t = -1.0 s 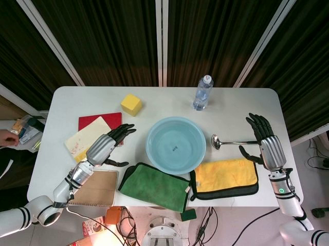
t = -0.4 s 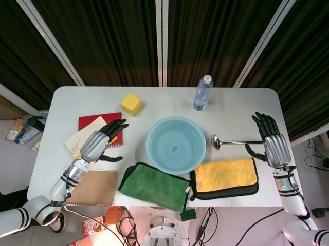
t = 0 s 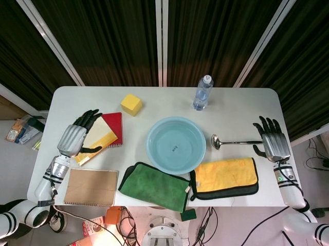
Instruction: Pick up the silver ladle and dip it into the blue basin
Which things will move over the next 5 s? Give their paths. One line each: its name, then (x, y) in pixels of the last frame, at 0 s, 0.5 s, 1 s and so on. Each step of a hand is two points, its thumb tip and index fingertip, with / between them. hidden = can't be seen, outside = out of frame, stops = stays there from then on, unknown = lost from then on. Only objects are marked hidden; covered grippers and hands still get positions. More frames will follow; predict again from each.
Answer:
left robot hand: (102, 148)/(102, 114) (92, 146)/(90, 113) (91, 148)/(88, 115) (92, 150)/(91, 117) stops
right robot hand: (254, 145)/(253, 124) (251, 146)/(248, 130) (243, 147)/(241, 136) (241, 146)/(240, 137) (240, 145)/(240, 138) (240, 144)/(240, 139) (239, 144)/(239, 139) (238, 142)/(238, 139) (235, 142)/(235, 139) (236, 142)/(236, 139) (238, 140)/(239, 138)

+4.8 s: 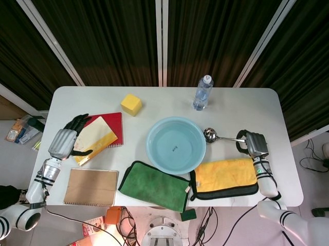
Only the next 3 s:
silver ladle: (233, 138) (235, 134) (224, 131) (201, 136) (189, 140) (184, 142) (188, 141)
left robot hand: (93, 151)/(92, 117) (94, 151)/(93, 118) (93, 151)/(91, 117) (88, 150)/(86, 115) (85, 149)/(81, 115) stops
right robot hand: (237, 141)/(238, 139) (240, 138)/(241, 136) (230, 134)/(230, 133) (207, 136)/(206, 134) (194, 140)/(191, 136) (189, 141)/(185, 136) (193, 140)/(191, 136)

